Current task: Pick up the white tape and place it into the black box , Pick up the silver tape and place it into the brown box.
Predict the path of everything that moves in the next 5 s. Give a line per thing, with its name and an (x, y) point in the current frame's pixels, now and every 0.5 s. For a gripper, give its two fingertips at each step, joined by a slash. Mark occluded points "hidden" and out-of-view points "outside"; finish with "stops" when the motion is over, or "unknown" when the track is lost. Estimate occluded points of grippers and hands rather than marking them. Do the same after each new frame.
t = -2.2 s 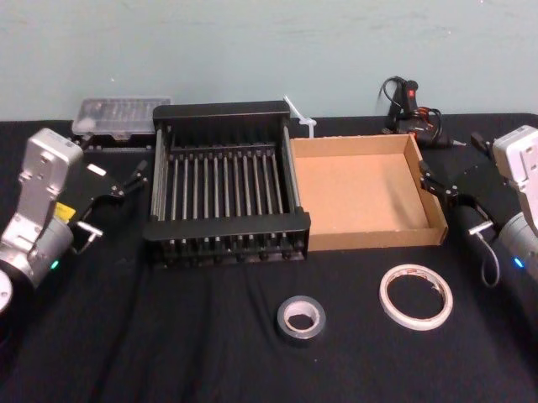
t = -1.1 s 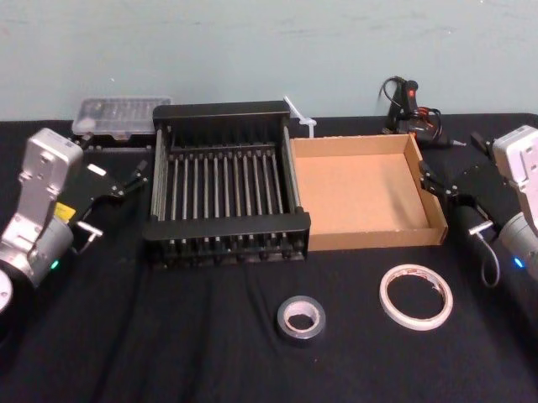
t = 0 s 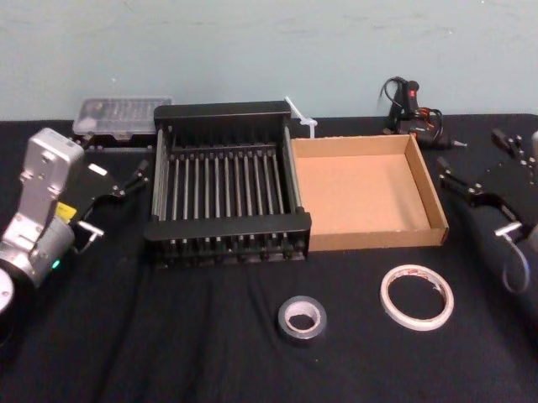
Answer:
robot's right gripper: (444, 158)/(496, 134) (461, 186)/(511, 162) (453, 233)/(500, 209) (443, 263)/(487, 240) (427, 279)/(468, 256) (419, 284)/(460, 261) (416, 286)/(456, 264) (415, 288)/(454, 266) (415, 289)/(455, 266) (416, 289)/(455, 266) (423, 283)/(446, 270)

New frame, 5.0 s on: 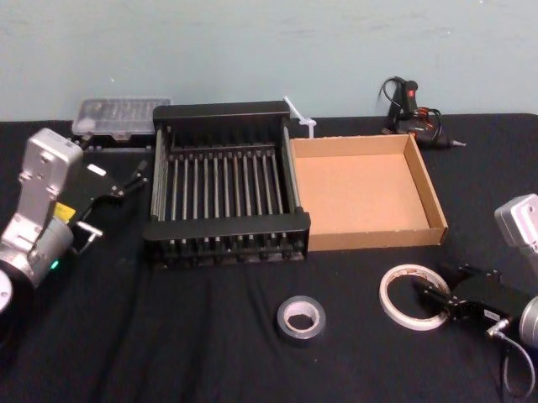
white tape roll: (416, 297) (416, 298) (415, 300) (412, 294) (410, 259) (396, 227) (369, 201) (335, 183) (302, 173) (277, 169) (267, 180)
robot's right gripper: (423, 283)/(446, 270) (434, 279)/(440, 276) (435, 279)/(439, 276) (432, 275)/(436, 272) (433, 237)/(438, 235) (418, 206)/(423, 203) (388, 179)/(393, 177) (353, 160)/(357, 157) (317, 151)/(321, 148) (291, 146)/(294, 143) (281, 141)/(285, 138)

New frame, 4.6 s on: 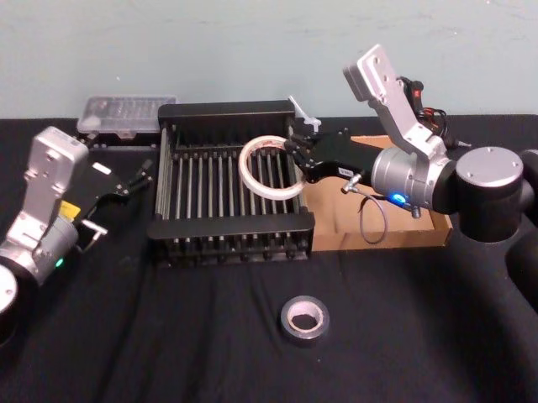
white tape roll: (272, 168) (265, 183) (258, 198) (257, 209) stops
robot's right gripper: (287, 145)/(291, 142) (281, 141)/(285, 137) (278, 142)/(286, 136) (269, 149)/(293, 129) (264, 154)/(299, 125) (273, 149)/(309, 120) (304, 167)/(340, 135) (322, 220)/(355, 185) (321, 270)/(349, 231) (313, 294)/(339, 255) (304, 303)/(329, 264)

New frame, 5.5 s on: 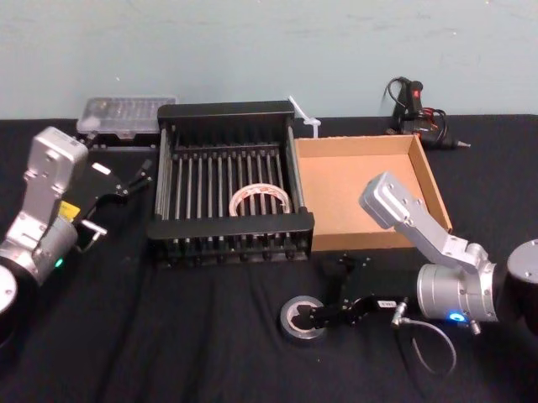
silver tape roll: (302, 320) (302, 320) (302, 320) (302, 320) (302, 320) (302, 318) (303, 315) (304, 311) (320, 280) (339, 241) (358, 202)
robot's right gripper: (298, 308)/(323, 269) (295, 312)/(319, 273) (293, 314)/(317, 275) (294, 315)/(317, 276) (294, 315)/(318, 276) (298, 307)/(313, 283) (305, 299)/(310, 291) (305, 298)/(310, 290) (325, 271)/(330, 263) (359, 219)/(366, 213) (370, 188)/(378, 183)

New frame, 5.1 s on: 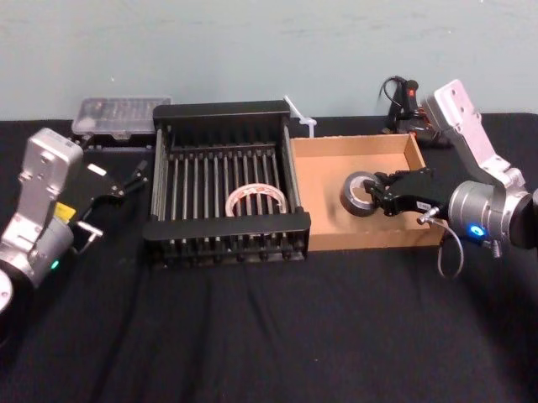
robot's right gripper: (371, 184)/(378, 180) (374, 179)/(382, 174) (370, 181)/(383, 174) (360, 186)/(390, 169) (357, 188)/(394, 167) (360, 184)/(399, 163) (386, 154)/(435, 130) (398, 169)/(448, 145) stops

